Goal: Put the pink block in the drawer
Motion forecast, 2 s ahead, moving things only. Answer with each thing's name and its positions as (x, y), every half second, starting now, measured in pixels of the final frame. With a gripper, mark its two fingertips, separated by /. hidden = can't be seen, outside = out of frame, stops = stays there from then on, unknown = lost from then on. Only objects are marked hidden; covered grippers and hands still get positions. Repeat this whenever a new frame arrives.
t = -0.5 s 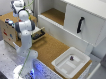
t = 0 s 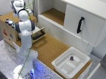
pink block: (21, 20) hidden (26, 22) (27, 25) (30, 29)
gripper: (23, 18)/(20, 19) (23, 17)/(21, 17) (26, 18)/(24, 18) (29, 23)/(27, 24) (31, 27)/(29, 28)

